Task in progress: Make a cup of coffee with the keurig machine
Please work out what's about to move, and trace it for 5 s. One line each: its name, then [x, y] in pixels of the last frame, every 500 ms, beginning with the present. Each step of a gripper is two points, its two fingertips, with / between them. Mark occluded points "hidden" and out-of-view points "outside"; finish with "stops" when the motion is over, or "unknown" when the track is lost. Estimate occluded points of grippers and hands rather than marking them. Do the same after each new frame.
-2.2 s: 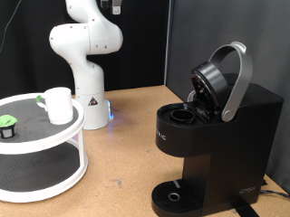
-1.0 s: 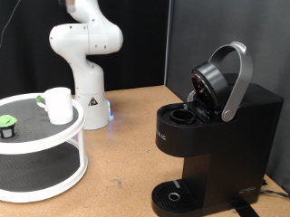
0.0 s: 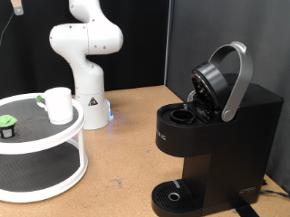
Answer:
robot gripper: [19, 14]/[10, 6] [19, 27]/[6, 21] [19, 40]/[3, 35] [18, 57]/[0, 52] [16, 84]/[0, 79] [14, 95]/[0, 92] [13, 107]/[0, 105] [13, 121]/[0, 120] [17, 125]/[0, 125] [16, 126]/[0, 126] [12, 124]/[0, 124]

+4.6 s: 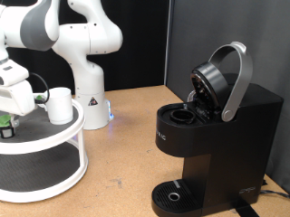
green-topped coffee pod: [7, 126] [5, 125] [10, 116] [15, 107] [24, 96] [40, 87] [63, 74] [82, 63] [108, 57] [134, 55] [146, 52]
robot gripper: [15, 126]/[0, 126] [12, 124]/[0, 123] [15, 114]/[3, 114] [18, 104]/[6, 104] [24, 91]/[14, 93] [39, 84]/[31, 84] [62, 71]/[55, 72] [81, 61]/[75, 61] [108, 55]/[101, 54] [136, 53]/[127, 53] [147, 50]/[137, 49]

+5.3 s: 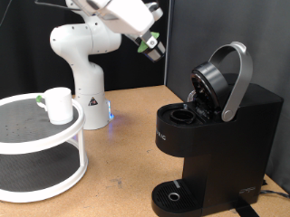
green-topped coffee pod: [152, 47] [164, 42] [168, 60] [171, 78] [176, 96] [180, 107] [180, 111] [181, 112] [183, 114] stops
robot gripper: [154, 45]/[142, 44] [167, 39]/[155, 38] [170, 58]/[159, 56] [174, 77]/[163, 74] [179, 95]/[168, 91] [184, 108]/[173, 101] [185, 113]/[174, 105] [188, 114]/[171, 103] [191, 115]/[169, 100] [180, 107]/[161, 94] [161, 96]/[148, 85]

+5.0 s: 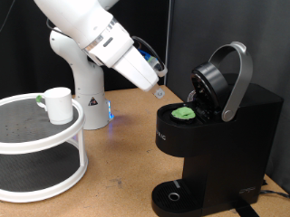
robot gripper: [161, 96]/[148, 85] [162, 88]/[149, 78] [171, 47]/[155, 42] [178, 24]/[162, 21] [195, 20]/[174, 17] [227, 15]/[200, 11] [252, 14]/[223, 10] [264, 28]/[236, 21] [262, 37]/[247, 33] [255, 40]/[251, 39] [249, 43]/[245, 41]

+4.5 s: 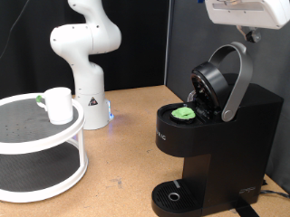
black Keurig lid with silver handle: [221, 81] [220, 81] [218, 82] [211, 86] [204, 91] [199, 94] [197, 98] [195, 101] [194, 105] [194, 108] [194, 108]
robot gripper: [255, 40]/[251, 39] [249, 43]/[245, 41] [241, 46]/[236, 44] [223, 52]/[218, 50] [204, 57]/[199, 55] [189, 63]/[185, 61] [181, 70]/[176, 68] [173, 77]/[169, 75] [168, 87]/[164, 85] [164, 96]/[161, 94] [163, 99]/[159, 97]

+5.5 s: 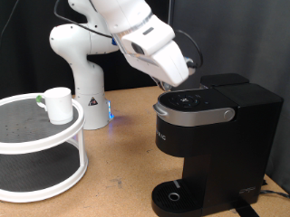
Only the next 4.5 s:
robot gripper: [167, 89]/[163, 87] [160, 67]/[157, 66] [163, 68]/[159, 66] [155, 62]/[153, 60] [144, 60]/[144, 57] [127, 52]/[130, 49] [116, 48]/[119, 45] [107, 44]/[110, 41] [89, 39]/[92, 36] [70, 38]/[73, 35]

